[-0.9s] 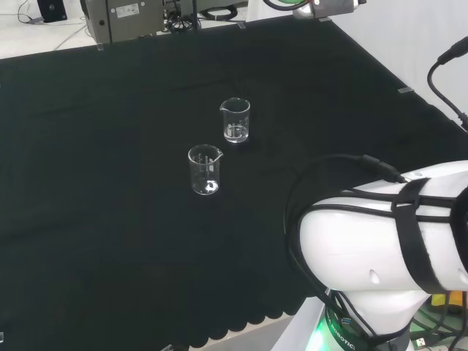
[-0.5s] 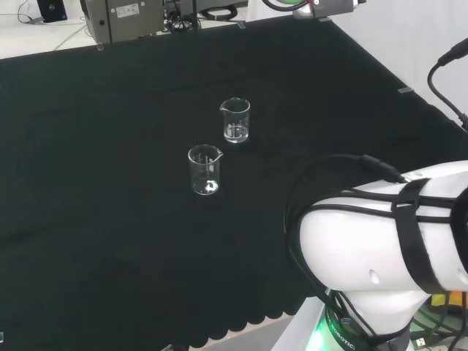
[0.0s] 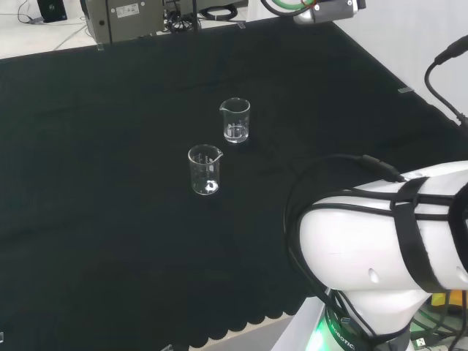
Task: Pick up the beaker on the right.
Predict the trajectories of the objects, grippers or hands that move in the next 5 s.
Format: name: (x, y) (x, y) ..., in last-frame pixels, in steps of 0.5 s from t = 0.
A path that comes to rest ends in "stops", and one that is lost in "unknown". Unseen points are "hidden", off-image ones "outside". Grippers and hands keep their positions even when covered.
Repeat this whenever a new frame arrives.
robot's hand: outside outside (270, 10) (267, 52) (274, 67) (260, 78) (254, 94) (246, 101) (241, 106) (239, 106) (233, 111)

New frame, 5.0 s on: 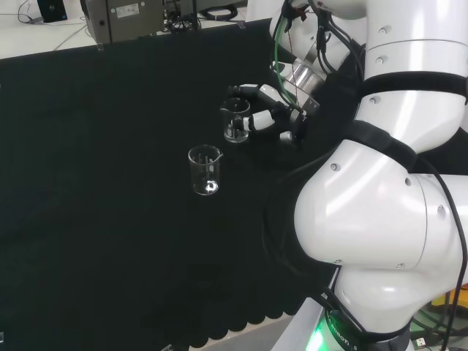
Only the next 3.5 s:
glass beaker with clear liquid: (235, 121) (235, 120) (235, 120) (235, 120) (239, 112) (242, 104) (244, 105) (245, 112)

